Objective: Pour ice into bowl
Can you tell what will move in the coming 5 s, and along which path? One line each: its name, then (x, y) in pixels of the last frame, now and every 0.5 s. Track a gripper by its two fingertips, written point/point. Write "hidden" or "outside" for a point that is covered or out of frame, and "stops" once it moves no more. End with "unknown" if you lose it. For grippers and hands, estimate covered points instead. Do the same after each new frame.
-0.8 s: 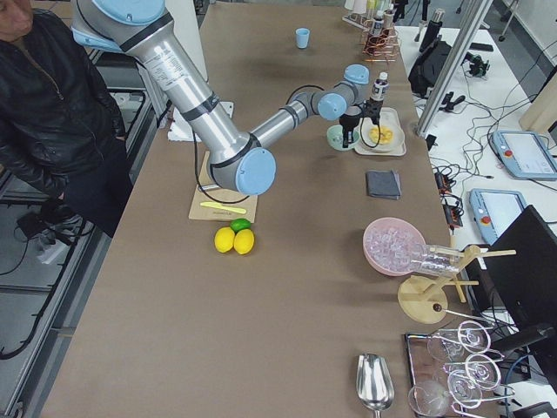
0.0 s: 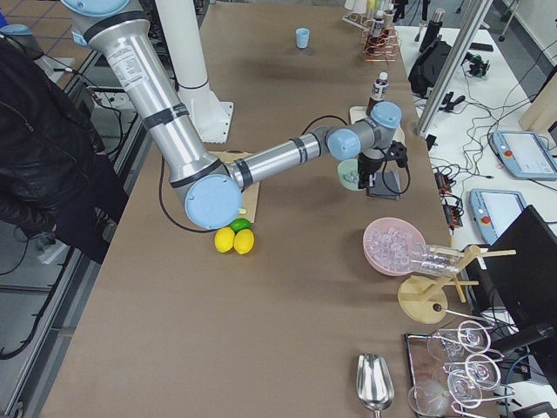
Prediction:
light green bowl with ice: (355, 174) (342, 203) (329, 232) (319, 257) (314, 272) (312, 276) (310, 280) stops
robot's right gripper: (360, 186)/(360, 187) (349, 224)/(349, 225) (334, 254)/(335, 255) (323, 276)/(324, 277) (318, 289)/(318, 290) (317, 293)/(318, 294) (316, 297)/(317, 300) (316, 292)/(319, 307) (324, 280)/(329, 305) (336, 259)/(339, 288) (346, 239)/(347, 268)

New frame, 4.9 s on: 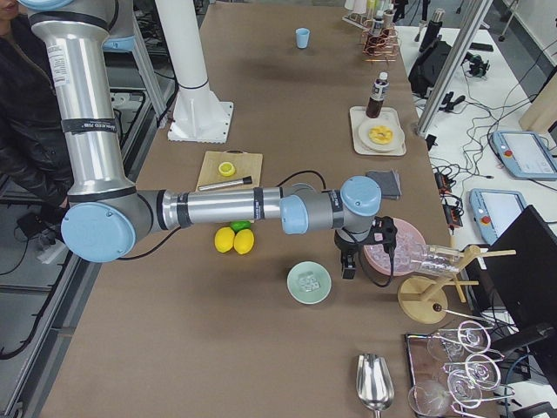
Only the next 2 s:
robot's right gripper: (344, 244)/(345, 273) (347, 233)/(346, 262) (343, 236)/(339, 264) (336, 246)/(333, 274) (328, 253)/(325, 282)

